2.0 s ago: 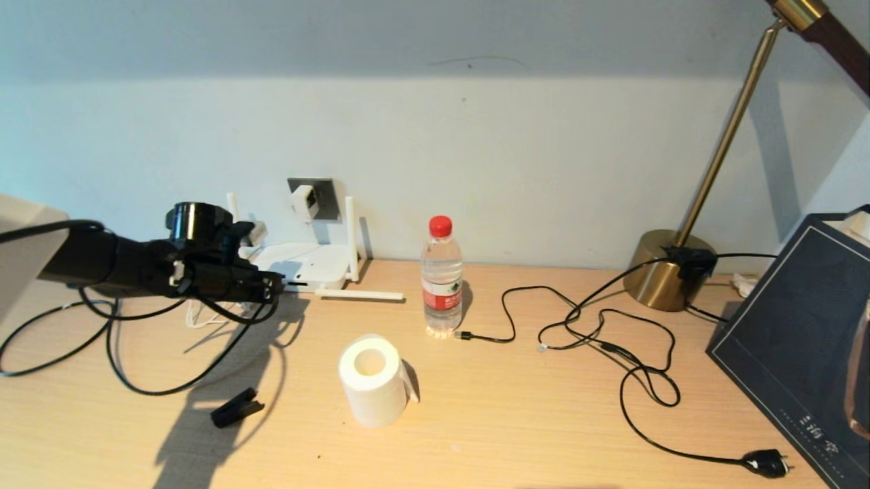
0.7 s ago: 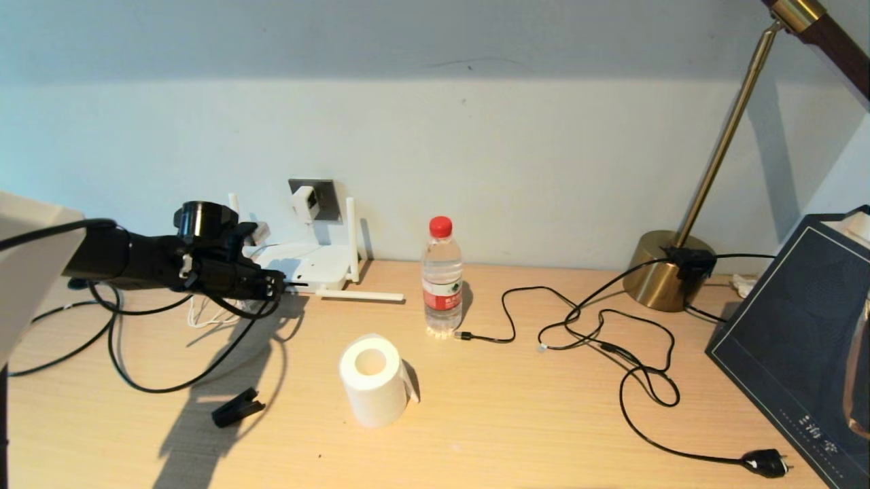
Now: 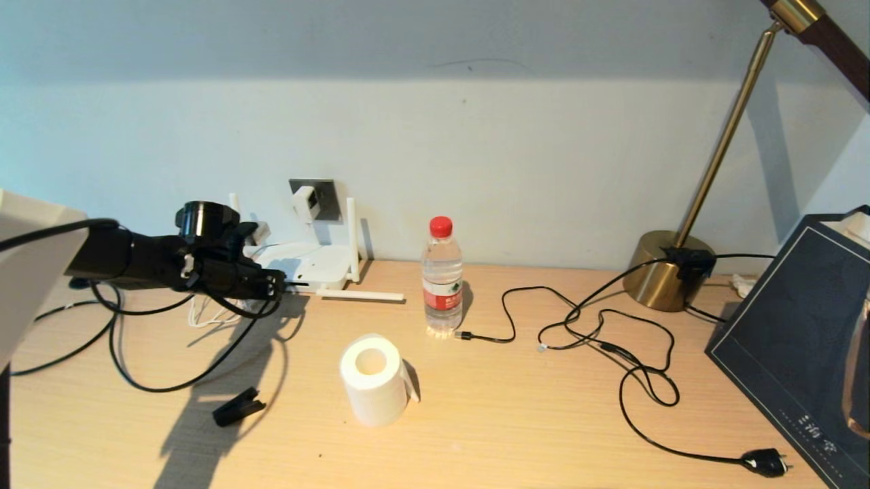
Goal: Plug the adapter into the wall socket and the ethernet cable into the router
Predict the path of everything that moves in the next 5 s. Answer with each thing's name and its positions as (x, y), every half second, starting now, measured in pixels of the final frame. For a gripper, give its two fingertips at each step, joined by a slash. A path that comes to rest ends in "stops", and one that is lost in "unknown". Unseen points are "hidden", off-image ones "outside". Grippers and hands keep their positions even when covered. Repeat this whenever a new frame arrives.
black ethernet cable: (136, 345) (135, 345) (135, 345) (135, 345) (133, 348) (125, 364) (127, 382) (136, 383) (147, 379) (152, 375) (154, 340)
robot's left gripper: (280, 289)/(282, 290) (278, 287)/(280, 288) (278, 288)/(281, 289) (277, 287)/(279, 287) (278, 287)/(280, 287) (270, 326)/(272, 327) (276, 372)/(278, 373) (284, 366)/(287, 366) (289, 367)/(291, 368) (296, 365)/(298, 366) (290, 276)/(293, 276)

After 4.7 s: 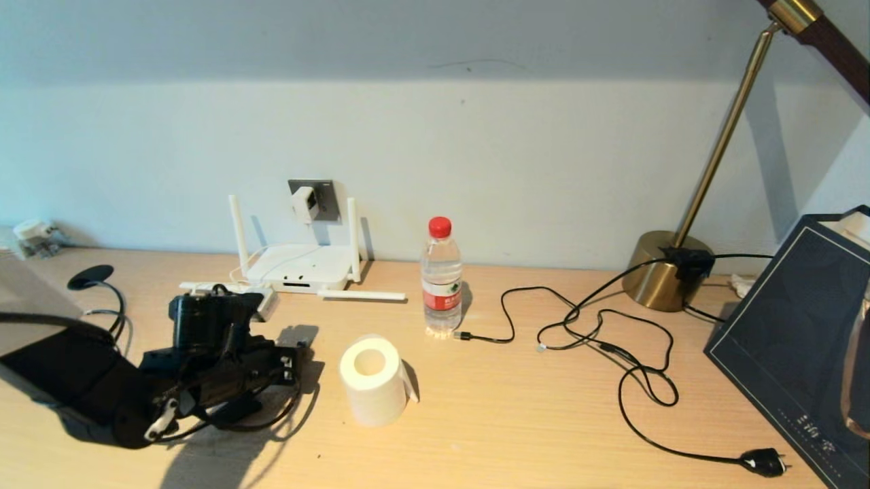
black ethernet cable: (152, 375) (156, 309) (194, 271) (205, 254) (213, 243) (251, 234) (293, 233) (316, 236) (332, 239) stops
robot's left gripper: (294, 353)/(296, 353) (292, 227)/(295, 228) (331, 171)/(333, 174) (378, 157)/(380, 160) (377, 156)/(379, 160) (434, 167)/(435, 171) (509, 145)/(509, 149) (535, 164)/(535, 169) (561, 173)/(562, 177) (565, 179)/(566, 183) (564, 182)/(564, 186)
robot's right gripper: outside outside outside outside outside (752, 185)/(750, 188) (672, 172)/(670, 186) (633, 125)/(625, 201) (593, 119)/(590, 211) (582, 136)/(580, 195) (565, 170)/(565, 179)

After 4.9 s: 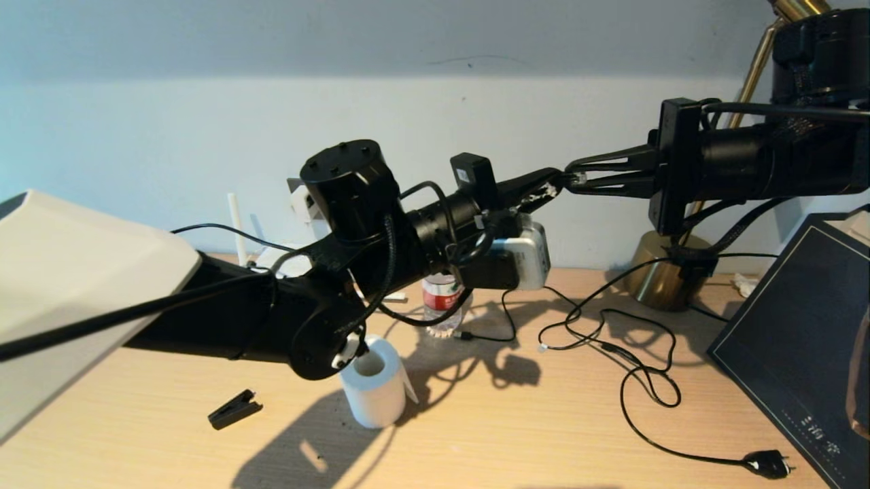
robot's left gripper: (564, 181)/(564, 186) (563, 183)/(564, 188) (556, 154)/(562, 210) (541, 153)/(547, 234) (542, 141)/(550, 232) (564, 150)/(566, 247) (575, 149)/(577, 248) (583, 145)/(585, 248) (582, 146)/(584, 252) (575, 153)/(579, 263) (576, 173)/(579, 242)
robot's right gripper: (567, 169)/(567, 177) (560, 174)/(560, 182) (562, 178)/(562, 187) (585, 174)/(585, 182) (588, 174)/(588, 182) (590, 170)/(590, 179) (602, 170)/(601, 180) (602, 177)/(602, 187) (601, 181)/(601, 191) (602, 188)/(601, 198) (602, 193)/(602, 203)

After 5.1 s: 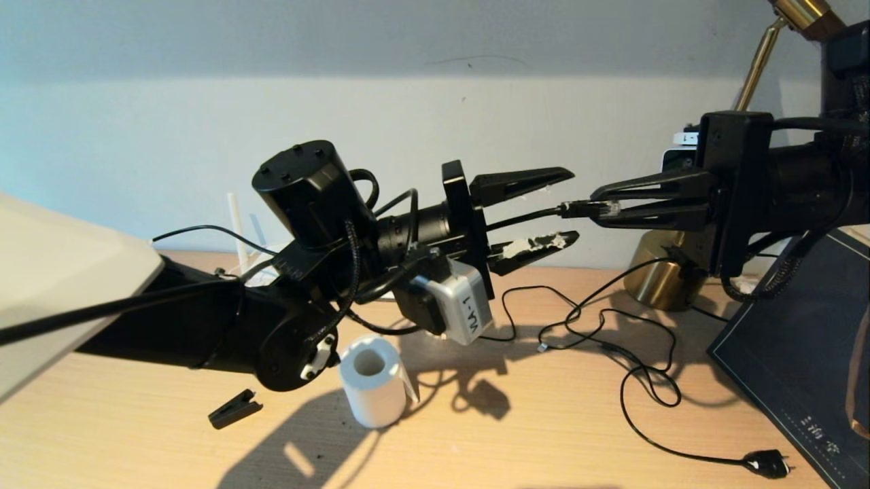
black ethernet cable: (343, 250) (342, 250) (306, 253) (254, 257) (213, 271) (176, 308) (142, 346) (129, 362) (133, 361) stops
robot's left gripper: (578, 180)/(580, 235) (583, 209)/(583, 214) (576, 216)/(576, 221) (469, 188)/(472, 192) (378, 186)/(381, 187) (329, 217)/(332, 218) (266, 287)/(269, 288) (247, 317)/(250, 317) (263, 306)/(266, 305) (260, 305)/(263, 304) (262, 316)/(265, 315)
robot's right gripper: (601, 196)/(600, 206) (600, 202)/(599, 213) (598, 181)/(597, 234) (635, 153)/(628, 254) (762, 184)/(728, 298) outside outside outside outside outside outside

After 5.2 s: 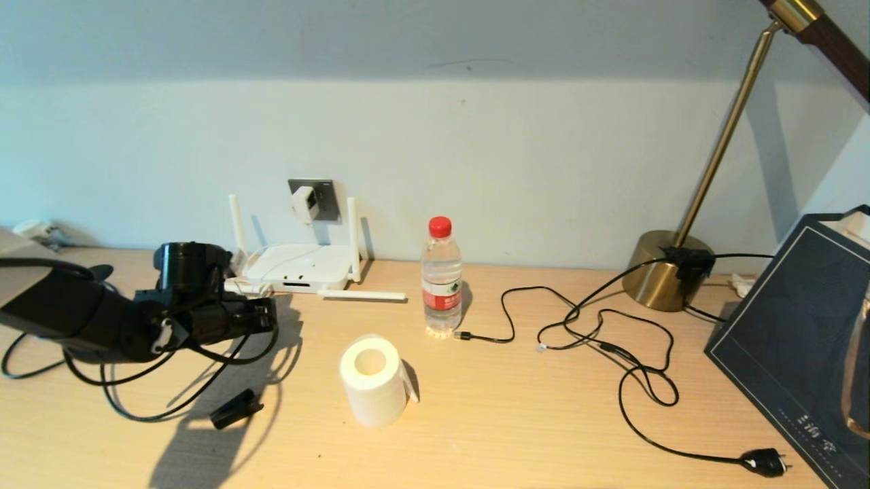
robot's left gripper: (263, 316)/(266, 316) (267, 318)/(270, 318) (269, 309)/(271, 309) (275, 305)/(278, 305) (276, 304)/(279, 304) (273, 303)/(276, 303) (270, 302)/(273, 303) (272, 299)/(275, 299) (273, 296)/(276, 296) stops

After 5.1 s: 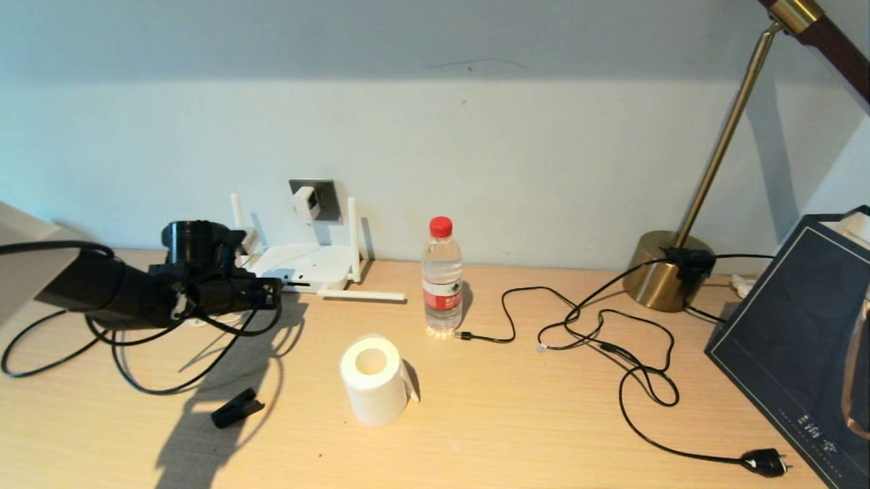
black ethernet cable: (139, 345) (136, 342) (137, 342) (137, 345) (137, 348) (134, 352) (123, 365) (118, 368) (122, 362) (126, 357) (129, 355)
robot's left gripper: (274, 290)/(277, 290) (274, 288)/(277, 288) (275, 289)/(278, 290) (276, 291)/(279, 291) (276, 302)/(278, 302) (276, 300)/(278, 300) (255, 323)/(257, 324) (258, 348)/(260, 350) (260, 342)/(262, 343) (259, 315)/(261, 315) (271, 315)/(273, 315)

